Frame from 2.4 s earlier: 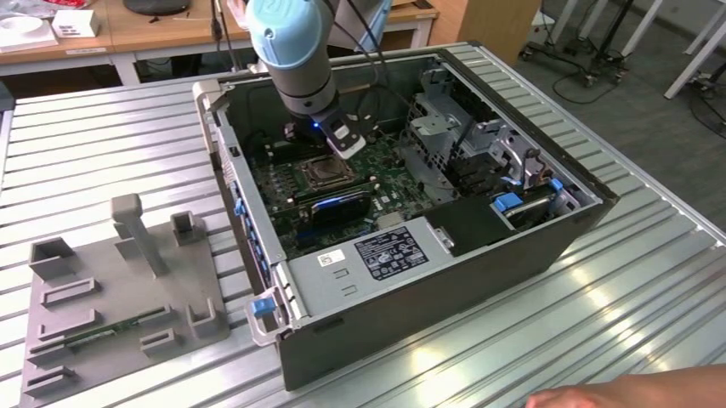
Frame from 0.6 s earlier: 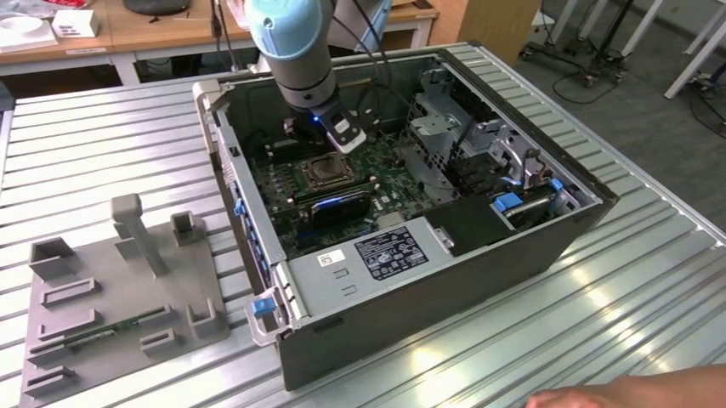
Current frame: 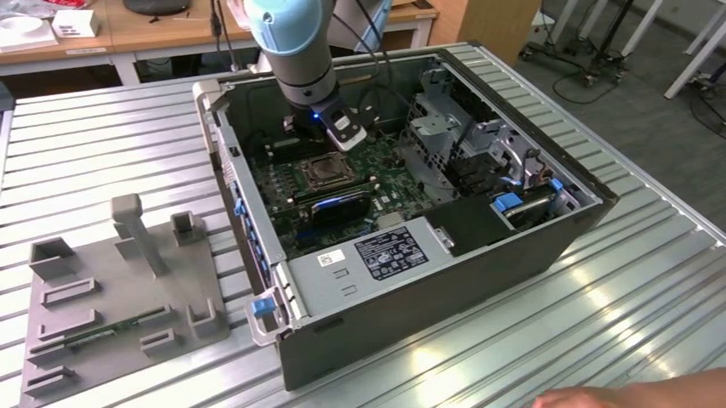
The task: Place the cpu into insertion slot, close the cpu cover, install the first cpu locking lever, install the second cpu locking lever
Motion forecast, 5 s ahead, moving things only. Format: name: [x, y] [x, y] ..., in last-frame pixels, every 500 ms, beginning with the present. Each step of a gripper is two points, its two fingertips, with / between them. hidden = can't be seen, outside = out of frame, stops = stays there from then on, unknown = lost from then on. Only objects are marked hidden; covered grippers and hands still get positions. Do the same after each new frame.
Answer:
gripper: [332, 146]/[331, 146] [332, 146]/[331, 146] [331, 153]/[331, 153] [327, 162]/[327, 162] [323, 165]/[322, 165] [321, 161]/[321, 161] stops

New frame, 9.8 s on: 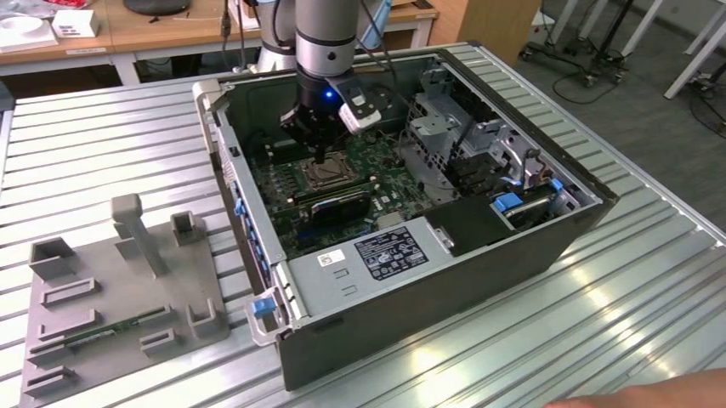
gripper: [322, 164]/[322, 164] [322, 164]/[322, 164] [323, 164]/[322, 164] [324, 164]/[324, 164] [324, 165]/[324, 165] [327, 164]/[326, 164] [330, 163]/[330, 163] [331, 163]/[331, 163] stops

